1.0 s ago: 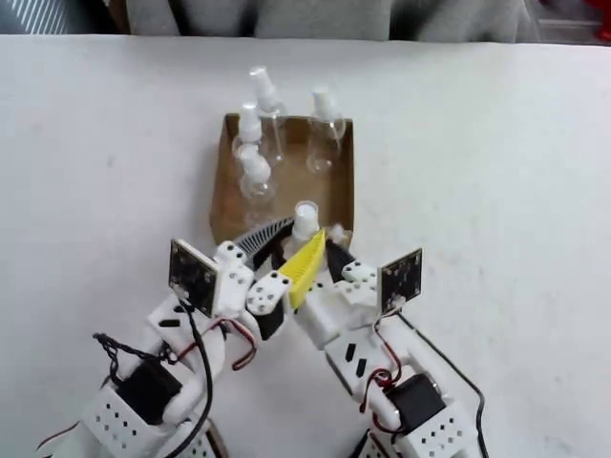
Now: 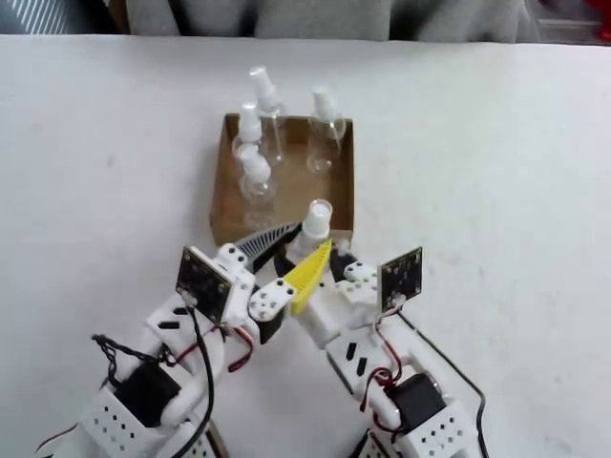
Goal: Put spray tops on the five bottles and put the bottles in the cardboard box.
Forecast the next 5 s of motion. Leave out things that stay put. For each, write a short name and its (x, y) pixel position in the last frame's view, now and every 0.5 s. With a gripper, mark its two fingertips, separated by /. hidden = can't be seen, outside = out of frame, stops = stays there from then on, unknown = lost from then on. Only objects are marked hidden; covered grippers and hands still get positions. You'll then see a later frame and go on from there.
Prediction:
clear spray bottle: (308, 243) (308, 240) (314, 237) (339, 218) (365, 202) (358, 182) (336, 154) (333, 159) (332, 160) (331, 160) (333, 165)
left gripper: (303, 223)/(331, 239) (286, 217)/(340, 249) (239, 219)/(297, 255) (219, 228)/(258, 245) (209, 242)/(222, 245) (186, 251)/(191, 251) (176, 266)/(181, 266) stops
right gripper: (280, 244)/(328, 241) (280, 243)/(324, 236) (286, 234)/(330, 229) (309, 210)/(352, 203) (334, 188)/(372, 176) (329, 165)/(378, 160) (310, 138)/(354, 132) (310, 142)/(349, 136) (310, 143)/(348, 137) (309, 143)/(347, 138) (309, 146)/(357, 141)

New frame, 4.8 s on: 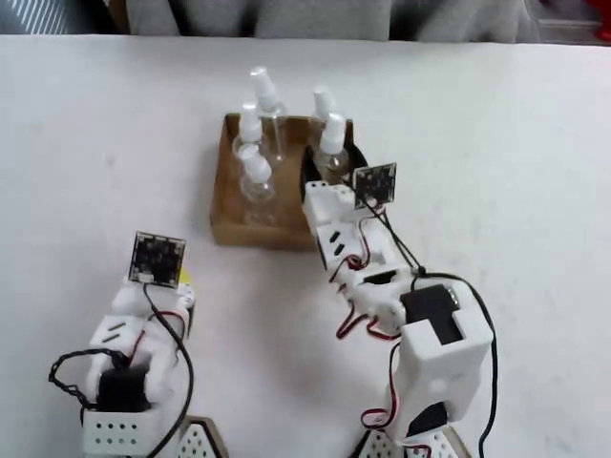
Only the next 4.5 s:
left gripper: (176, 266)/(181, 266) (176, 266)/(181, 266) (176, 266)/(181, 266) (176, 266)/(181, 266) (176, 267)/(181, 267) (176, 270)/(181, 270) (176, 288)/(181, 288) (176, 309)/(182, 309) (177, 315)/(182, 315) (177, 315)/(182, 315)
right gripper: (307, 146)/(348, 140) (312, 145)/(369, 141) (312, 150)/(378, 143) (343, 158)/(382, 155) (383, 184)/(393, 185) (391, 229)/(400, 231) (394, 278)/(403, 281) (393, 308)/(402, 311) (392, 314)/(401, 317) (392, 314)/(401, 317)

